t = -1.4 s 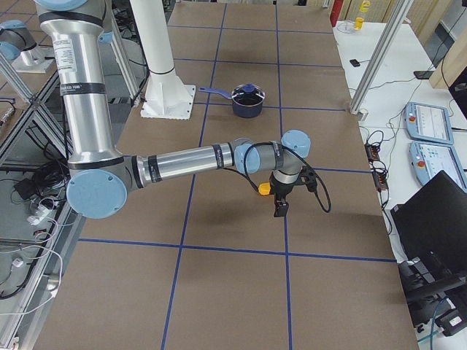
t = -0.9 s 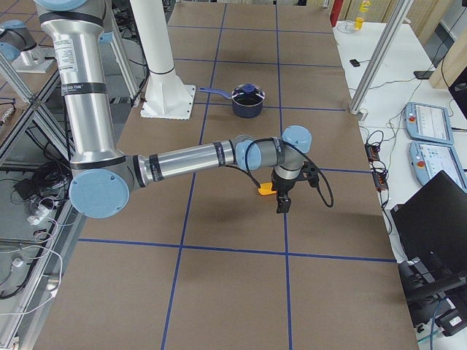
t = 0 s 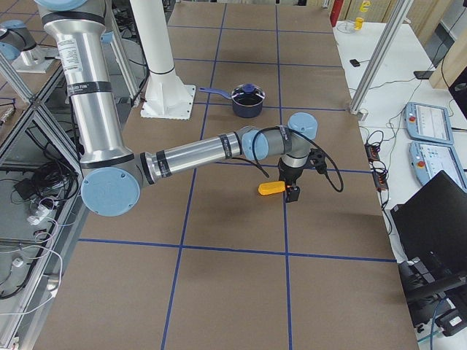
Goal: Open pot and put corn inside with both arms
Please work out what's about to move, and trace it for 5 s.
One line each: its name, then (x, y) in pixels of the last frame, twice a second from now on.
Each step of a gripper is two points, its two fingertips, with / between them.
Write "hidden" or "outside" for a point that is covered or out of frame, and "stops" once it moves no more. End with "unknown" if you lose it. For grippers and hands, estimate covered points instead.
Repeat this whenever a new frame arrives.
yellow corn cob: (274, 188) (274, 188) (274, 188) (274, 188) (274, 188) (274, 188) (274, 188) (276, 184) (278, 180) (280, 177) (282, 174)
robot's left gripper: outside/(277, 2) (287, 2)/(284, 8) (292, 16)/(291, 22) (287, 32)/(286, 40) (275, 50)/(273, 59) (266, 62)/(263, 71) (265, 65)/(262, 75) (264, 66)/(261, 75) (264, 66)/(261, 76) (259, 72)/(255, 82) (254, 79)/(250, 89)
robot's right gripper: (281, 181)/(288, 201) (280, 174)/(288, 193) (282, 168)/(288, 186) (280, 165)/(287, 182) (279, 168)/(285, 184) (275, 173)/(282, 189) (268, 179)/(276, 195) (265, 185)/(270, 197) (267, 185)/(271, 192) (272, 174)/(276, 181) (273, 173)/(277, 181)

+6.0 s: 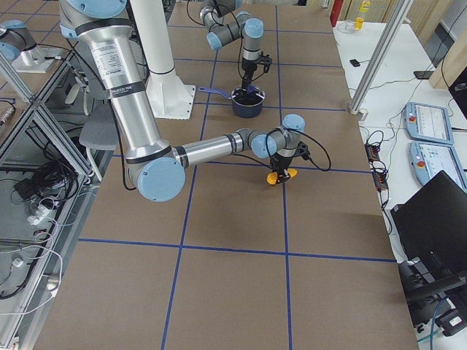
yellow corn cob: (282, 176) (282, 176) (282, 176) (282, 171) (282, 166) (276, 145) (267, 119) (260, 112) (253, 105) (247, 99) (248, 100)
glass lid with blue knob: (248, 93) (248, 93) (248, 93) (251, 90) (254, 87) (260, 79) (267, 69) (272, 63) (276, 58) (278, 53) (274, 53)
robot's left gripper: (248, 83)/(244, 93) (248, 86)/(244, 95) (248, 88)/(245, 95) (247, 87)/(245, 94) (252, 81)/(249, 87) (260, 72)/(257, 78) (269, 61)/(266, 67) (275, 52)/(271, 57) (278, 47)/(274, 53) (279, 45)/(274, 50) (277, 36)/(273, 41)
robot's right gripper: (273, 175)/(277, 182) (274, 176)/(277, 183) (274, 176)/(277, 183) (274, 176)/(278, 183) (274, 170)/(279, 177) (270, 148)/(274, 155) (258, 117)/(262, 124) (247, 95)/(250, 102) (241, 92)/(244, 98) (239, 88)/(244, 99) (242, 83)/(248, 98)

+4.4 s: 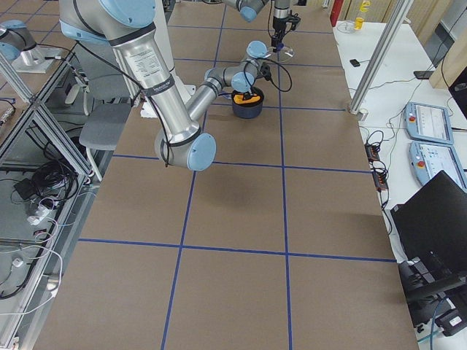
glass lid with blue knob: (279, 53) (275, 53) (270, 53) (267, 53) stops
robot's left gripper: (278, 46)/(274, 51) (278, 38)/(274, 42) (272, 36)/(268, 40) (269, 40)/(265, 44) (269, 42)/(264, 46) (268, 43)/(263, 47) (269, 42)/(263, 47) (276, 31)/(270, 36) (286, 8)/(282, 15) (284, 0)/(280, 7) outside/(273, 3)
robot's right gripper: (240, 90)/(243, 98) (240, 83)/(247, 98) (248, 83)/(254, 98) (251, 85)/(258, 100) (252, 87)/(259, 102) (252, 88)/(259, 103) (253, 89)/(260, 103) (260, 91)/(266, 105) (277, 96)/(284, 110) (296, 106)/(302, 121) (304, 131)/(313, 148)

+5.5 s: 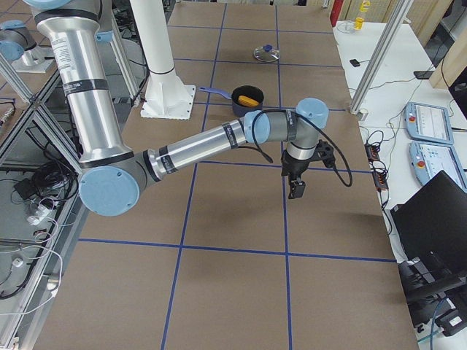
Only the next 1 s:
robot's right gripper: (284, 177)/(291, 198) (264, 205)/(269, 228) (260, 208)/(265, 231)

